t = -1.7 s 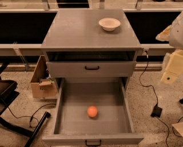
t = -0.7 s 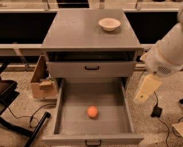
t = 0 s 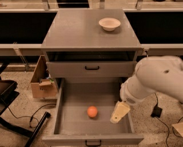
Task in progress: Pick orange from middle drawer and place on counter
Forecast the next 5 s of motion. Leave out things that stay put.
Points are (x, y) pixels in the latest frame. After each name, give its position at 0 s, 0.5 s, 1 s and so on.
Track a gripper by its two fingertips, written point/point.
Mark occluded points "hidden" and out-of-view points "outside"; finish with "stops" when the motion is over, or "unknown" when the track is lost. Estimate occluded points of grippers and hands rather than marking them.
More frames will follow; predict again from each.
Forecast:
orange: (92, 111) (92, 111) (92, 111) (92, 111) (92, 111) (92, 111) (92, 111) (92, 112) (90, 113) (90, 112) (90, 104)
robot gripper with cream fingers: (113, 122)/(122, 86) (102, 116)/(113, 87) (97, 114)/(108, 89) (95, 114)/(106, 92) (93, 115)/(103, 95) (90, 117)/(101, 98) (89, 119)/(98, 101) (87, 121)/(96, 105) (86, 119)/(92, 108) (86, 117)/(91, 106) (86, 110)/(91, 98)

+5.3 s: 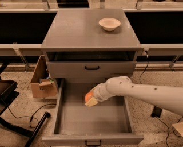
orange: (91, 98) (94, 81) (93, 62) (88, 43) (79, 26) (74, 19) (69, 12) (67, 20) (66, 25) (65, 29) (65, 29)
robot gripper with cream fingers: (86, 105)/(91, 92) (89, 88)/(94, 74) (88, 70)/(92, 55) (83, 51)/(87, 36) (74, 32)/(80, 18) (68, 25)/(74, 12) (62, 17)/(69, 6) (61, 23)/(67, 15) (60, 29)/(66, 21) (59, 32)/(65, 25) (59, 32)/(65, 25)

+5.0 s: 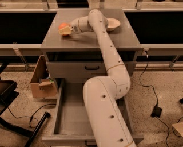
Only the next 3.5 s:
orange: (65, 29) (65, 29) (65, 28) (68, 29) (69, 29) stops
robot gripper with cream fingers: (59, 32)/(65, 25) (59, 34)/(66, 25) (56, 37)/(70, 24) (56, 35)/(71, 22) (57, 31)/(71, 17) outside outside outside

